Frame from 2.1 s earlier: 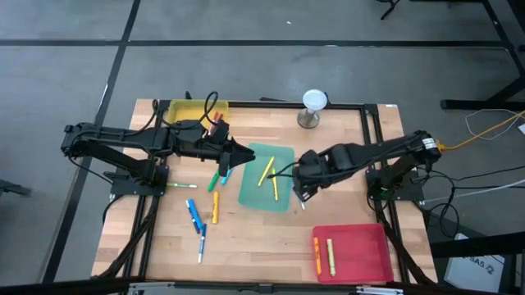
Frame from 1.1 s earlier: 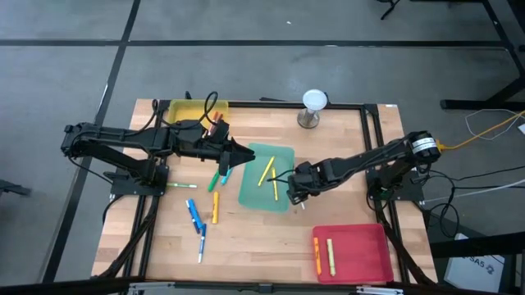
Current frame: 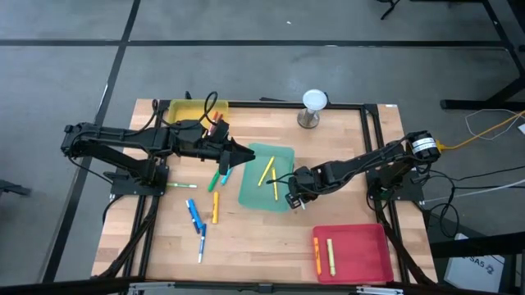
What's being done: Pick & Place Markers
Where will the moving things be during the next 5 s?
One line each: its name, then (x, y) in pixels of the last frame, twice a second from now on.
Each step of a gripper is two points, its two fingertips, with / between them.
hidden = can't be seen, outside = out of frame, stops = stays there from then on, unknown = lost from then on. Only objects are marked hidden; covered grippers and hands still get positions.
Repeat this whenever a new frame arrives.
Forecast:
blue and white marker: (298, 192) (298, 192) (298, 192) (302, 190) (306, 188) stops
robot's right gripper: (301, 197)/(301, 197) (297, 199)/(297, 199) (298, 201)/(298, 201) (303, 199)/(303, 199) (307, 197)/(307, 197) (304, 186)/(307, 184) (302, 183)/(310, 176) (303, 185)/(309, 180) (305, 187)/(307, 184) stops

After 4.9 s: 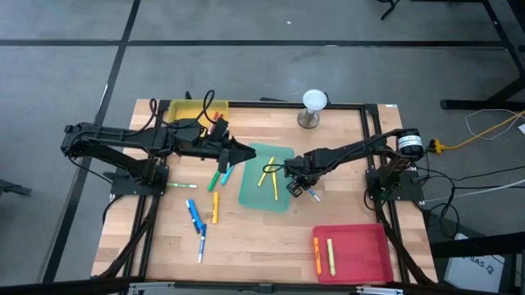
blue and white marker: (308, 187) (313, 183) (310, 167) (296, 141) (284, 125) (272, 133) (263, 143) (260, 145) (261, 146) (261, 146) (254, 141)
robot's left gripper: (256, 151)/(256, 155) (256, 150)/(256, 155) (257, 146)/(257, 152) (257, 141)/(257, 147) (258, 137)/(256, 146) (269, 137)/(268, 151) (269, 137)/(268, 149) (270, 140)/(267, 151) (269, 146)/(268, 147) (269, 147)/(268, 149) (269, 141)/(269, 142)
robot's right gripper: (306, 185)/(307, 184) (312, 180)/(314, 179) (307, 164)/(308, 163) (291, 133)/(292, 132) (281, 120)/(282, 119) (267, 128)/(268, 126) (260, 138)/(261, 137) (258, 140)/(258, 139) (258, 140)/(258, 138) (257, 142)/(259, 136) (268, 142)/(271, 128)

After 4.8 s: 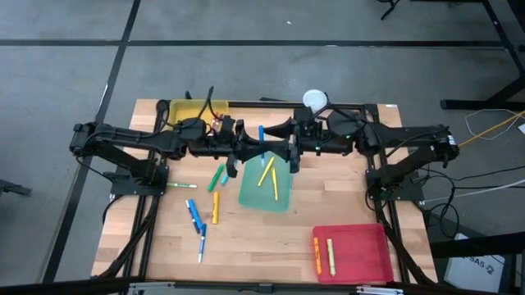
blue and white marker: (262, 147) (242, 133) (223, 119) (208, 109) (205, 113) (205, 120) stops
robot's left gripper: (269, 145)/(269, 147) (260, 130)/(261, 131) (228, 119)/(229, 120) (206, 108)/(208, 108) (204, 116)/(206, 116) (201, 117)/(208, 119) (213, 118)/(219, 120) (223, 132)/(229, 135) (223, 162)/(228, 166) (214, 162)/(219, 166) (215, 167)/(221, 171)
robot's right gripper: (260, 143)/(263, 131) (273, 142)/(276, 130) (274, 146)/(278, 136) (277, 140)/(282, 130) (277, 141)/(283, 131) (278, 142)/(284, 132) (280, 144)/(286, 134) stops

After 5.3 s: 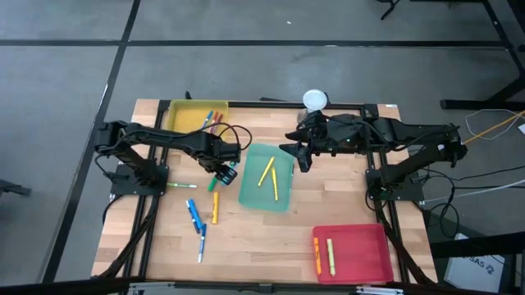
thick green marker: (216, 178) (216, 178) (216, 178) (215, 177) (214, 177) (212, 176) (227, 163) (253, 141) (262, 141) (262, 144) (262, 146)
robot's left gripper: (214, 169)/(222, 175) (212, 170)/(220, 176) (215, 166)/(223, 172) (216, 167)/(224, 172) (217, 170)/(222, 174) (214, 172)/(217, 174) (223, 161)/(225, 163) (257, 128)/(258, 129) (264, 128)/(263, 130) (264, 130)/(263, 133) (264, 135)/(263, 139)
robot's right gripper: (280, 147)/(285, 137) (280, 147)/(285, 137) (280, 148)/(285, 138) (280, 148)/(285, 138) (280, 148)/(285, 139) (280, 149)/(285, 138) (280, 149)/(285, 138) (280, 150)/(285, 139) (279, 150)/(283, 138) (269, 156)/(274, 140) (257, 153)/(263, 138)

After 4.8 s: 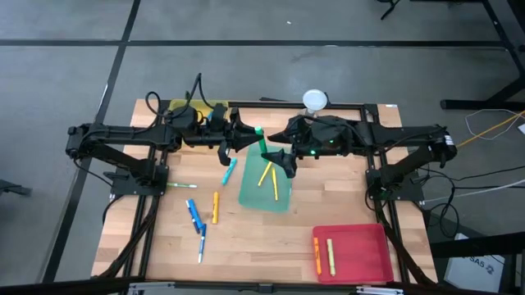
thick green marker: (262, 145) (262, 147) (264, 148) (265, 148) (267, 148) (296, 167) (326, 188) (349, 207) (352, 226) hidden hidden
robot's left gripper: (264, 133)/(263, 136) (264, 136)/(263, 139) (264, 137)/(264, 140) (264, 136)/(264, 141) (264, 130)/(263, 142) (265, 134)/(263, 146) (265, 135)/(263, 147) (264, 131)/(264, 142) (264, 131)/(264, 142) (264, 132)/(264, 142) (265, 137)/(263, 148)
robot's right gripper: (262, 154)/(268, 138) (254, 153)/(260, 138) (252, 150)/(254, 143) (252, 148)/(253, 145) (256, 151)/(257, 148) (284, 166)/(285, 163) (319, 201)/(319, 198) (346, 210)/(346, 206) (348, 220)/(345, 217) (348, 235)/(347, 231) (348, 250)/(349, 246)

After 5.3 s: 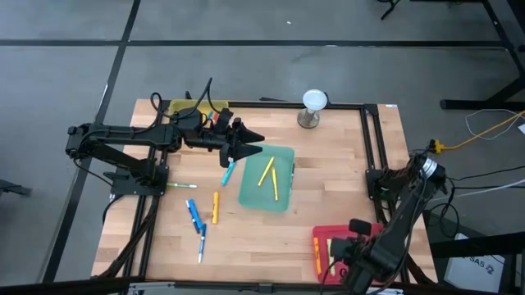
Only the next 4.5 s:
robot's right gripper: (347, 253)/(347, 249) (363, 256)/(361, 253) (360, 254)/(357, 252) (351, 254)/(348, 253) (350, 247)/(347, 246) (356, 250)/(347, 248) (353, 258)/(346, 255) (330, 256)/(327, 250) (317, 237)/(318, 235) (319, 214)/(319, 214)

